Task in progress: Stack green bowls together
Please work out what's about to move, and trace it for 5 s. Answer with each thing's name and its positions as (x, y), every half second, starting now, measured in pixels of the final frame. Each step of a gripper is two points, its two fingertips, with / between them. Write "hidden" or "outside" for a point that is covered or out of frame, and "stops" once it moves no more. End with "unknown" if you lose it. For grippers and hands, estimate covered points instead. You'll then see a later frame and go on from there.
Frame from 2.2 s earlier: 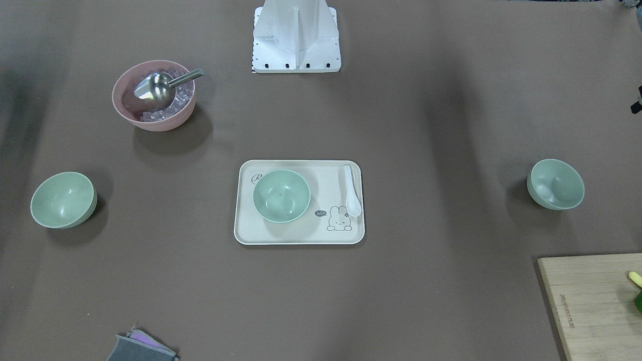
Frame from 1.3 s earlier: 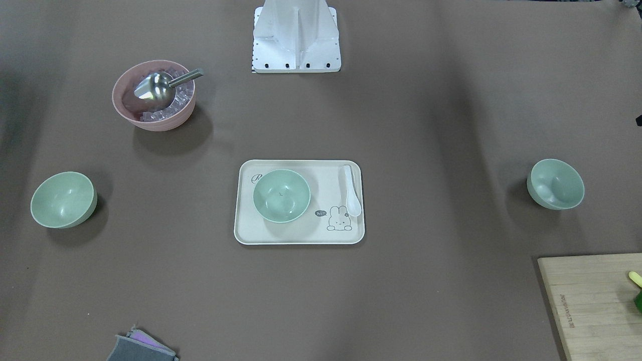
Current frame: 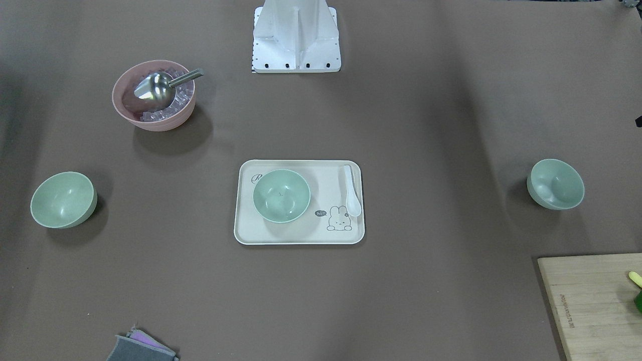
green bowl: (63, 200) (63, 200) (63, 200) (63, 200) (63, 200) (63, 200) (64, 200) (80, 199) (135, 198) (182, 195) (223, 191)
robot's left gripper: outside/(637, 126) outside/(637, 126) outside/(630, 122) outside/(628, 121) outside/(628, 122) outside/(629, 123) outside/(630, 125) outside/(630, 133) (640, 158)/(607, 153) (626, 164)/(592, 161) (623, 166)/(590, 162)
robot's right gripper: outside outside outside outside (36, 184)/outside (48, 197)/(14, 199) (51, 198)/(24, 199) (50, 198)/(44, 198) (85, 198)/(83, 198) (207, 186)/(205, 185) (263, 177)/(261, 177)

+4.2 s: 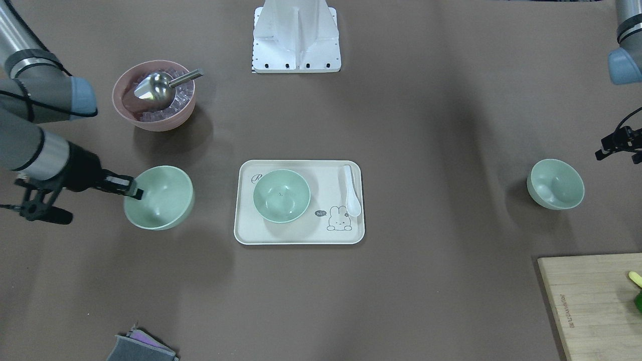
green bowl: (159, 198) (199, 194) (240, 190) (281, 186) (283, 188) stops
green bowl: (556, 185) (556, 185) (556, 185) (556, 185) (556, 185) (556, 185) (545, 185) (516, 187) (487, 189) (425, 186) (359, 182)
robot's left gripper: (632, 161)/(598, 157) (624, 165)/(591, 162) (623, 166)/(589, 162) (621, 168)/(587, 164) (621, 169)/(587, 166) (609, 175)/(577, 173) (591, 182)/(563, 181) (570, 187)/(565, 187) (522, 191)/(521, 191) (402, 175)/(401, 175) (328, 170)/(327, 171)
robot's right gripper: (137, 196)/(135, 196) (242, 180)/(241, 179) (266, 177)/(265, 176) (266, 182)/(265, 181) (265, 184)/(263, 184) (260, 192)/(241, 187) (246, 195)/(213, 186) (225, 198)/(192, 189) (131, 202)/(98, 197) (14, 188)/outside outside

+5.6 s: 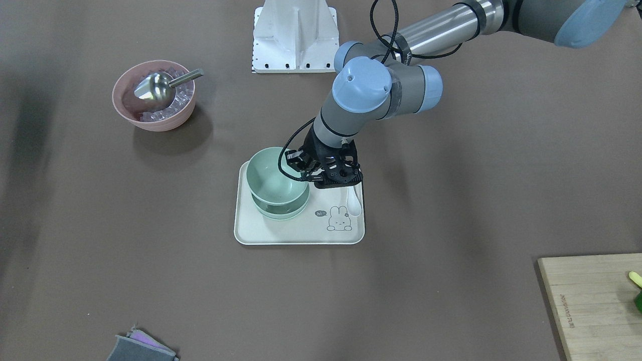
robot's left gripper: (306, 173)/(304, 173) (314, 173)/(297, 174) (364, 168)/(329, 171) (478, 148)/(440, 143) (618, 148)/(577, 136) outside/(628, 132) outside/(636, 133) stops

